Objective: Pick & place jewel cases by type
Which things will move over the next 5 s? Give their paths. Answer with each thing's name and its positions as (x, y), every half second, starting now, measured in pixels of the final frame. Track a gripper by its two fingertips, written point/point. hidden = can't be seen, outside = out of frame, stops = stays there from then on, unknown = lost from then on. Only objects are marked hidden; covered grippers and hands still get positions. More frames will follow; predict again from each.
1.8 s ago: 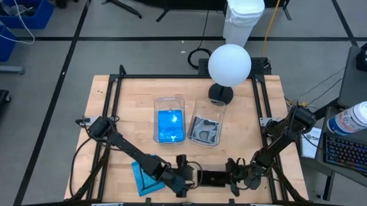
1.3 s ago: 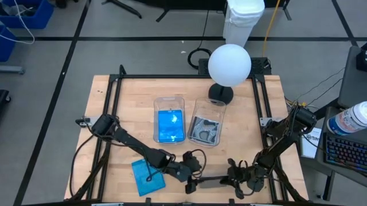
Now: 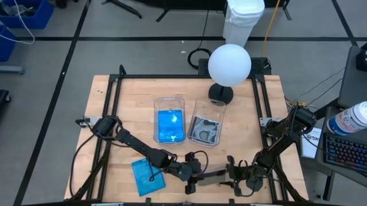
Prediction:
black jewel case: (212, 177) (212, 175) (212, 173) (213, 172) (215, 173) (214, 171) (214, 171) (213, 168) (209, 165) (199, 163) (198, 164)
robot's left gripper: (205, 173)/(205, 179) (205, 174)/(205, 180) (206, 175)/(206, 181) (206, 174)/(206, 180) (206, 175)/(206, 182) (206, 175)/(205, 182) (206, 176)/(205, 182) (205, 177)/(205, 184) (206, 178)/(204, 184) (197, 173)/(196, 181) (188, 163)/(187, 173)
robot's right gripper: (218, 184)/(217, 176) (218, 183)/(216, 170) (216, 178)/(215, 166) (215, 179)/(215, 169) (217, 177)/(217, 167) (218, 176)/(219, 165) (220, 173)/(222, 162) (222, 172)/(225, 162) (217, 172)/(219, 162) (216, 170)/(218, 162) (214, 176)/(214, 168)

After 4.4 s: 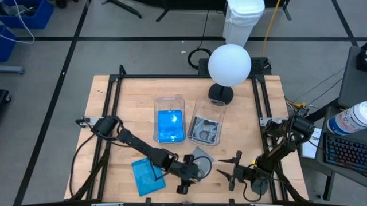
black jewel case: (199, 163) (199, 163) (198, 164) (197, 164) (200, 169) (204, 173) (206, 177) (208, 180) stops
robot's left gripper: (199, 175)/(197, 184) (188, 162)/(187, 171) (188, 165)/(183, 177) (190, 165)/(184, 175) (190, 166)/(185, 176) (189, 166)/(186, 177) (192, 167)/(188, 178) (193, 172)/(186, 178) (194, 173)/(188, 179) stops
robot's right gripper: (216, 169)/(218, 161) (214, 175)/(214, 167) (212, 174)/(213, 165) (205, 170)/(205, 162) (207, 177)/(206, 170) (214, 190)/(212, 182) (212, 192)/(209, 184) (216, 176)/(217, 170) (222, 180)/(223, 175) (227, 182)/(228, 178) (228, 177)/(228, 177)

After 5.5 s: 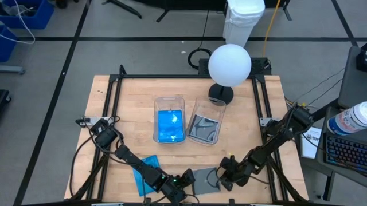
black jewel case: (206, 181) (205, 183) (206, 184) (206, 184) (206, 184) (206, 184) (209, 184) (215, 180) (221, 175) (227, 171) (229, 172)
robot's left gripper: (191, 180)/(185, 184) (195, 181)/(189, 185) (199, 176)/(194, 181) (200, 175)/(195, 180) (200, 174)/(196, 179) (200, 174)/(195, 179) (202, 168)/(197, 174) (202, 166)/(198, 173) (202, 166)/(198, 173) (204, 168)/(200, 176) (207, 168)/(203, 176)
robot's right gripper: (223, 176)/(223, 176) (218, 177)/(218, 177) (218, 178)/(218, 178) (216, 180)/(216, 180) (215, 182)/(215, 181) (216, 185)/(216, 183) (215, 192)/(214, 189) (214, 191)/(213, 187) (213, 189)/(212, 185) (212, 176)/(211, 172) (212, 178)/(212, 173)

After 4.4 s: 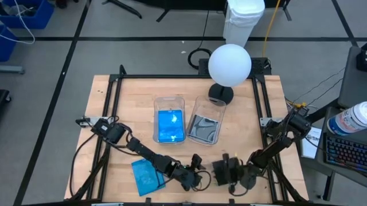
robot's left gripper: (204, 168)/(200, 175) (206, 167)/(203, 175) (203, 163)/(200, 171) (197, 160)/(194, 168) (196, 161)/(193, 170) (195, 163)/(193, 171) (196, 162)/(193, 170) (196, 162)/(193, 170) (196, 160)/(194, 169) stops
robot's right gripper: (212, 176)/(211, 172) (212, 177)/(211, 172) (212, 195)/(210, 189) outside/(209, 203) outside outside/(215, 198) outside outside outside outside outside/(211, 204)

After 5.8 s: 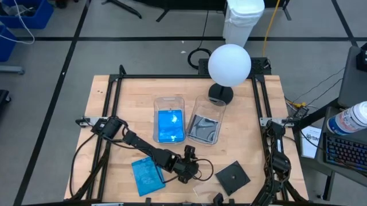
black jewel case: (232, 178) (232, 177) (231, 176) (228, 176) (228, 182) (221, 186) (215, 182) (208, 186) (197, 195) (193, 189) (194, 189)
robot's left gripper: (197, 158)/(195, 167) (197, 160)/(194, 169) (193, 174)/(188, 184) (192, 167)/(191, 179) (200, 173)/(197, 186) (205, 177)/(197, 196) (206, 168)/(201, 187) (207, 174)/(198, 192) (203, 184)/(191, 201) (205, 179)/(196, 195) (202, 185)/(200, 189)
robot's right gripper: outside/(209, 205) outside (211, 205)/(211, 205) (214, 202)/(214, 200) outside outside outside outside outside outside outside/(200, 204)

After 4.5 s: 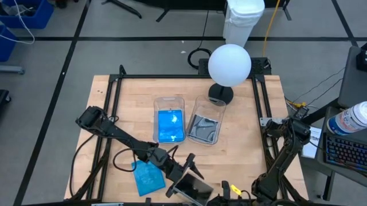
black jewel case: (193, 189) (194, 189) (196, 188) (196, 187) (197, 186) (199, 185) (200, 184) (201, 182) (203, 179) (207, 166) (205, 134)
robot's left gripper: (205, 179)/(196, 195) (202, 185)/(200, 189) (202, 186)/(201, 187) (202, 185)/(201, 187) (203, 184)/(201, 186) (203, 184)/(202, 186) (206, 179)/(205, 182) (206, 179)/(205, 181) (206, 177)/(202, 184) (182, 167)/(175, 183) (163, 170)/(161, 180)
robot's right gripper: outside outside/(200, 204) outside/(203, 199) (208, 204)/(212, 189) (209, 202)/(214, 187) (214, 204)/(219, 189) (203, 186)/(209, 173) (206, 181)/(206, 180) (210, 181)/(210, 180) (213, 175)/(213, 175) (214, 133)/(215, 132)

